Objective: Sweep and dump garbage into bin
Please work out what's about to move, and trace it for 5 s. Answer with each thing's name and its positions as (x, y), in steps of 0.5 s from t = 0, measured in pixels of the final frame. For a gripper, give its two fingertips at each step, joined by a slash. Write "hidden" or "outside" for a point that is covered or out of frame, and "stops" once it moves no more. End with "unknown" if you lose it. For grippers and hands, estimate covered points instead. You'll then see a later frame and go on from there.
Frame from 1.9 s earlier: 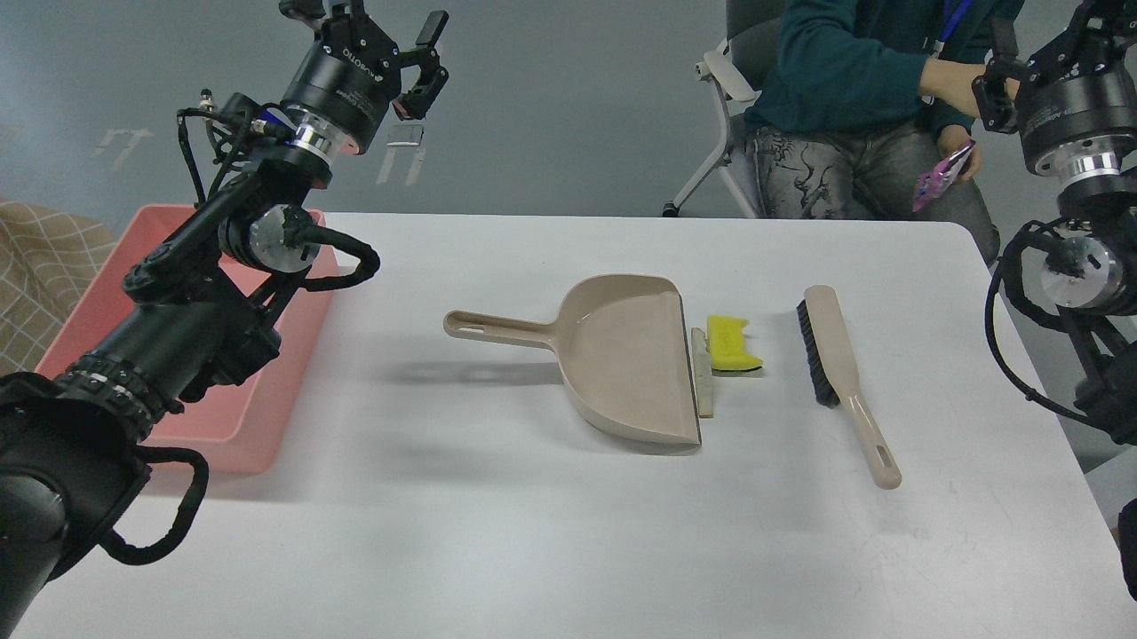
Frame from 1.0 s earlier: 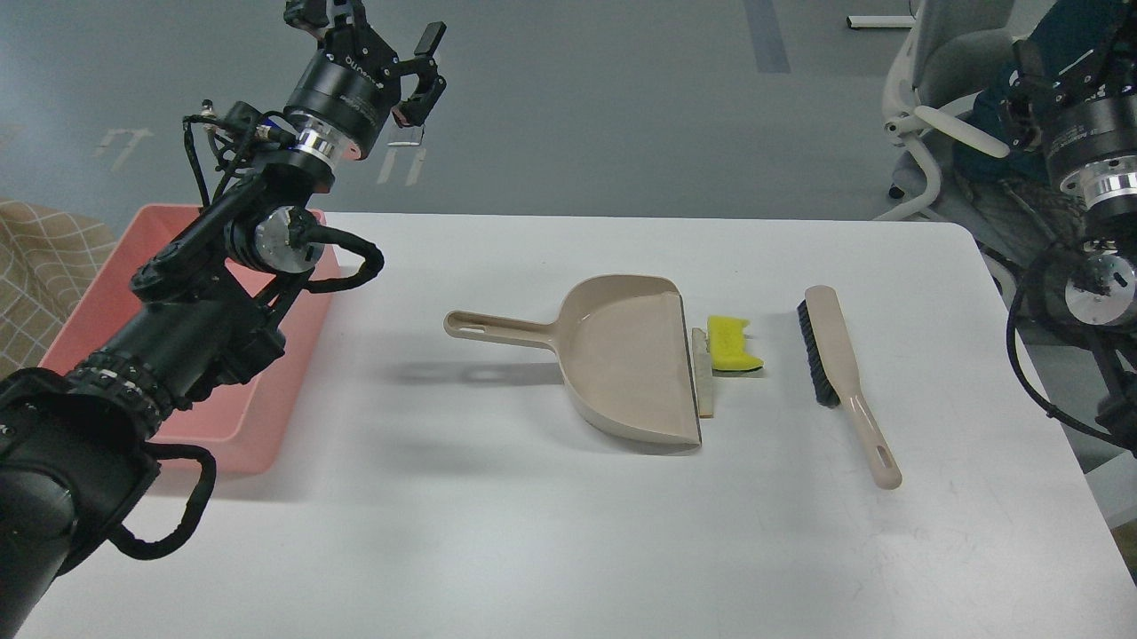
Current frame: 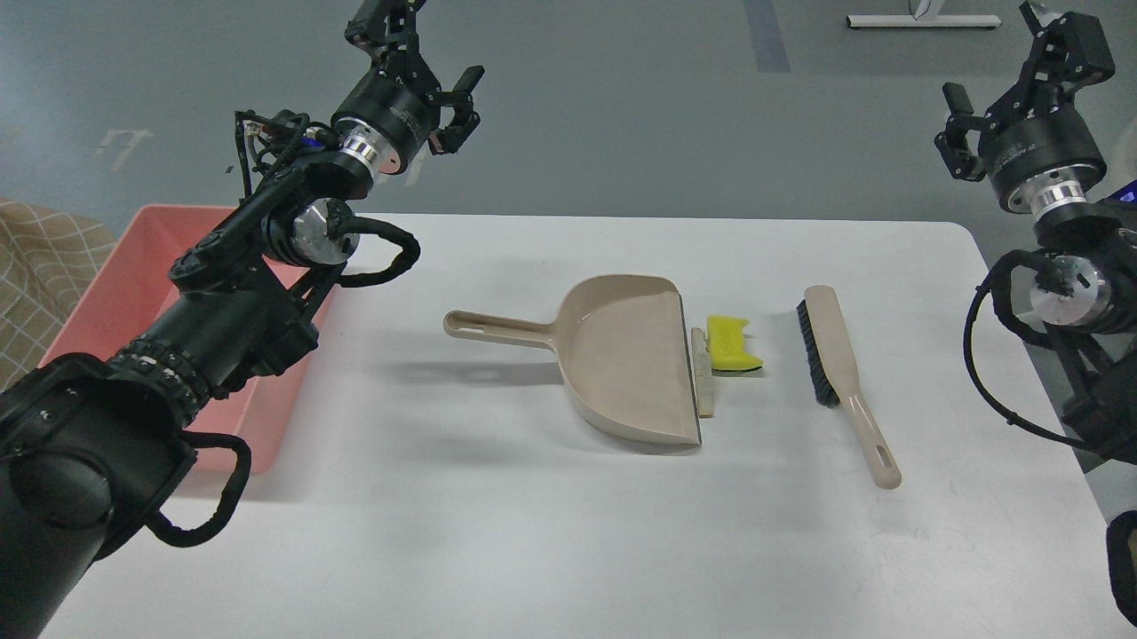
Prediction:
robot's left gripper: outside/(467, 69) (436, 1)/(480, 76) (469, 12)/(503, 90) (465, 84)/(465, 151) (524, 254)/(506, 298) (508, 328)/(480, 366) (486, 318)/(459, 358) (483, 293)/(458, 333) (484, 299)/(481, 305) (482, 300)/(482, 300) (482, 294)/(482, 294)
robot's right gripper: (1025, 12)/(952, 85) (1031, 6)/(956, 80) (1032, 8)/(957, 82) (1024, 22)/(951, 95) (1019, 32)/(948, 103) (1019, 34)/(948, 105) (1019, 37)/(949, 108) (1017, 42)/(947, 112) (1017, 43)/(947, 113) (1018, 39)/(949, 111) (942, 234)/(963, 288)

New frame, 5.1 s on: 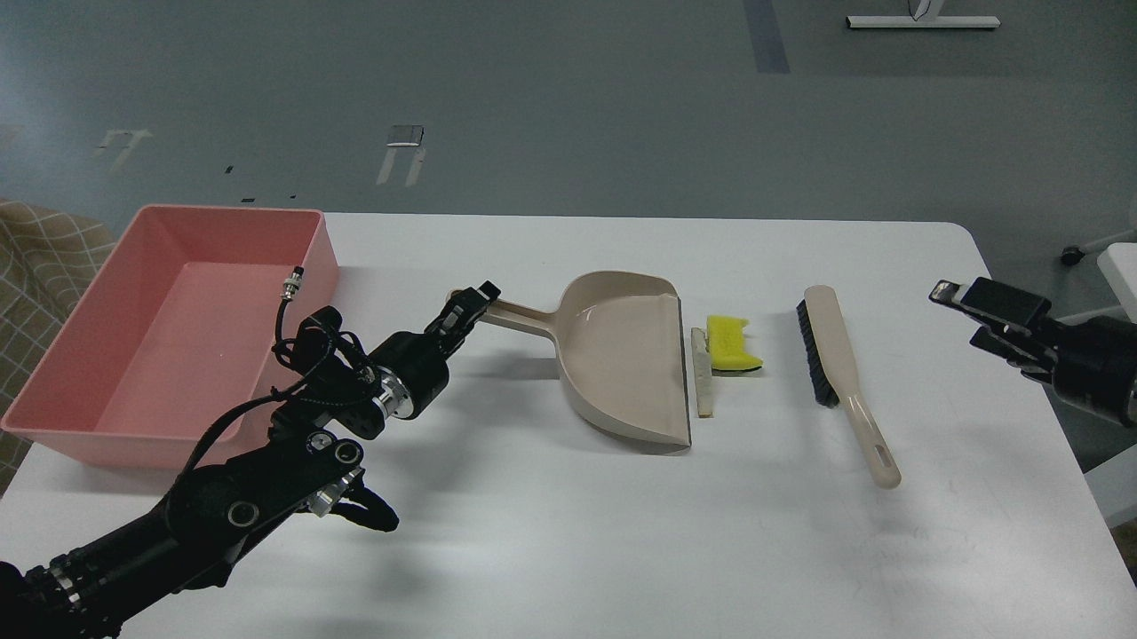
beige dustpan: (604, 351) (613, 350) (620, 350) (620, 350) (620, 350) (620, 350) (620, 350) (613, 332) (568, 233) (441, 158) (238, 118)
beige hand brush: (842, 375) (842, 375) (842, 375) (842, 375) (839, 375) (833, 373) (753, 378) (717, 357) (856, 309) (908, 326) (892, 343)
yellow sponge piece: (732, 346) (735, 345) (737, 344) (737, 344) (737, 344) (737, 344) (706, 336) (611, 295) (571, 196) (447, 120) (259, 76)
off-white bread piece: (704, 373) (708, 372) (711, 371) (711, 371) (711, 371) (711, 371) (676, 363) (613, 338) (570, 236) (446, 164) (247, 132)
robot's left gripper: (482, 294)/(482, 294) (495, 297)/(495, 297) (499, 297)/(499, 297) (497, 295)/(497, 295) (498, 294)/(498, 294) (497, 292)/(497, 292) (497, 293)/(497, 293) (495, 289)/(495, 289) (419, 230)/(419, 230) (287, 149)/(287, 149) (1, 107)/(1, 107)
robot's right gripper: (937, 301)/(975, 341) (903, 398)/(957, 418) (846, 415)/(896, 432) (829, 433)/(856, 440) (834, 432)/(844, 434) (850, 436)/(850, 436) (759, 446)/(759, 446) (717, 424)/(717, 424) (874, 370)/(874, 370) (924, 400)/(924, 400) (900, 407)/(900, 407)

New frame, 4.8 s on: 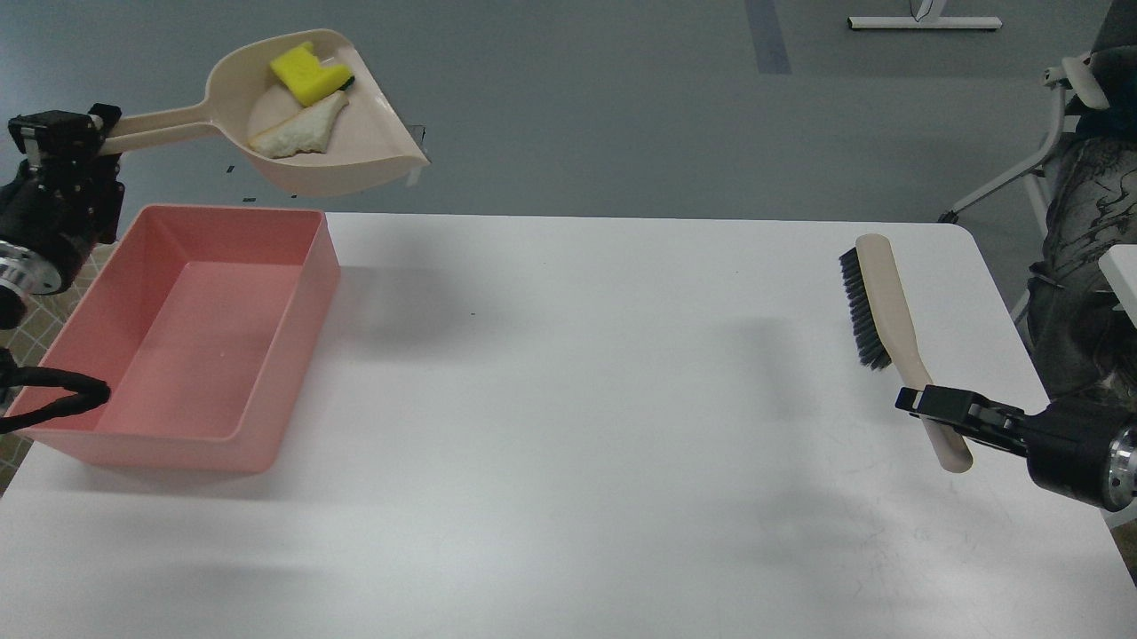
beige dustpan: (295, 117) (139, 121) (82, 107) (26, 94) (267, 78) (534, 192) (594, 305) (581, 335) (576, 341) stops
beige hand brush: (897, 341) (883, 346) (874, 348) (865, 349) (871, 355) (885, 364) (883, 370) (877, 376) (861, 380) (846, 379) (834, 383)
yellow sponge piece: (311, 75) (168, 78) (167, 175) (167, 273) (167, 288) stops
off-white bread piece: (302, 130) (150, 137) (177, 215) (204, 294) (208, 305) stops
robot's left gripper: (107, 122)/(107, 122) outside outside outside outside (424, 152)/(424, 152) (464, 262)/(464, 262) (458, 272)/(451, 291) (468, 285)/(449, 327) (474, 334)/(454, 375) (470, 332)/(451, 373)
robot's right gripper: (907, 406)/(907, 406) (893, 411)/(893, 411) (888, 414)/(888, 414) (875, 415)/(875, 415) (880, 415)/(880, 415) (896, 424)/(896, 424) (892, 432)/(892, 432) (885, 436)/(885, 436) (872, 441)/(872, 441) (849, 438)/(855, 441) (835, 427)/(867, 447)

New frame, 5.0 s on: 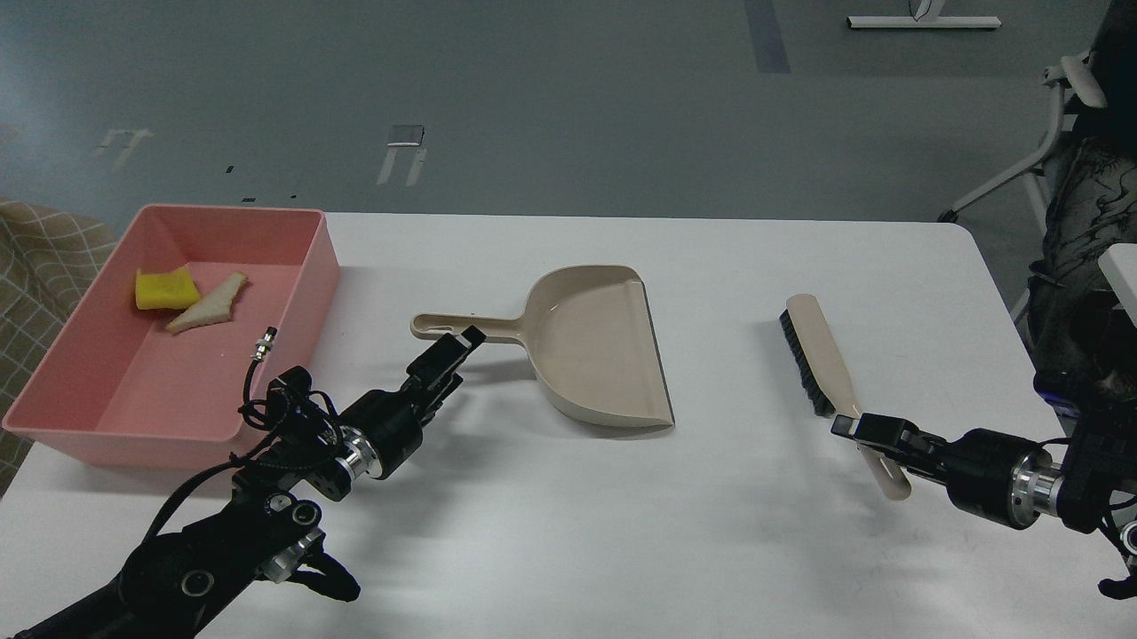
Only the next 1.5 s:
robot's left gripper: (470, 332)/(451, 373) (445, 358)/(426, 398) (356, 121)/(379, 189) unknown
robot's right gripper: (835, 427)/(868, 448) (917, 416)/(966, 448) (1046, 130)/(1050, 194) unknown

